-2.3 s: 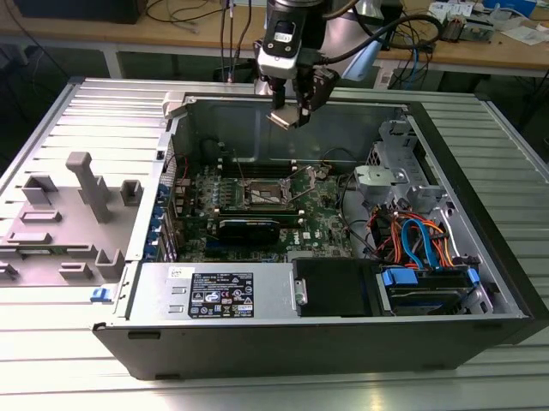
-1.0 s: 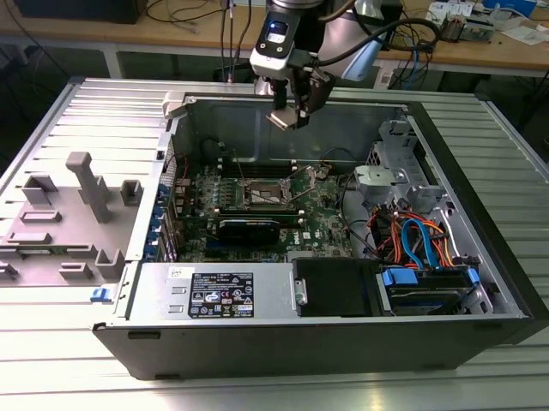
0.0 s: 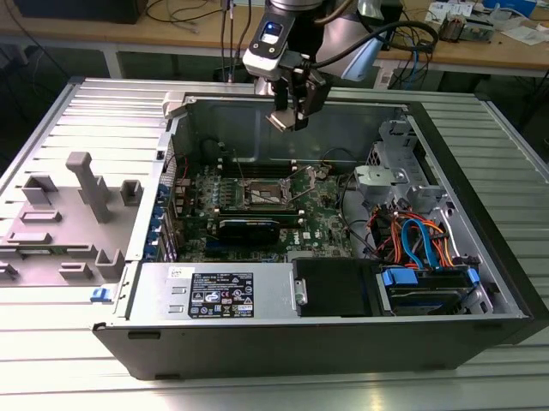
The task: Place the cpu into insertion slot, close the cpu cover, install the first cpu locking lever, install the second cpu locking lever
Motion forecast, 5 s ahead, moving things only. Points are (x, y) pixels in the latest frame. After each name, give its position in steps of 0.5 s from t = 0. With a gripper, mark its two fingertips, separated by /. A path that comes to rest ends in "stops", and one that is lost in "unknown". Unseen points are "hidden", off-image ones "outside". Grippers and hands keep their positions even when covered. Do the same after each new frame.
gripper: (298, 127)/(282, 112) (297, 128)/(281, 112) (297, 128)/(281, 113) (297, 128)/(281, 113) (297, 128)/(281, 113) (297, 128)/(282, 113) (297, 130)/(282, 114) (296, 131)/(282, 116) (295, 134)/(283, 118) (294, 137)/(283, 120) (293, 139)/(283, 121)

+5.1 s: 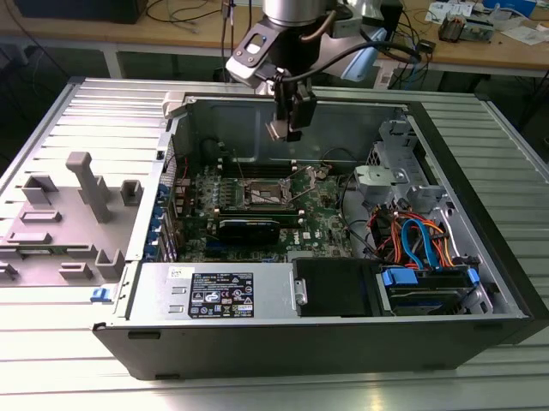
silver CPU chip: (283, 129) (282, 131) (282, 133) (281, 136) (281, 137) (281, 138) (281, 140) (281, 145) (281, 149) (280, 152) (278, 157)
gripper: (292, 139)/(283, 122) (291, 142)/(283, 125) (290, 144)/(284, 127) (289, 147)/(285, 130) (288, 150)/(285, 132) (288, 150)/(285, 132) (288, 151)/(285, 133) (287, 157)/(284, 139) (286, 161)/(284, 143) (286, 164)/(284, 146) (283, 168)/(281, 150)

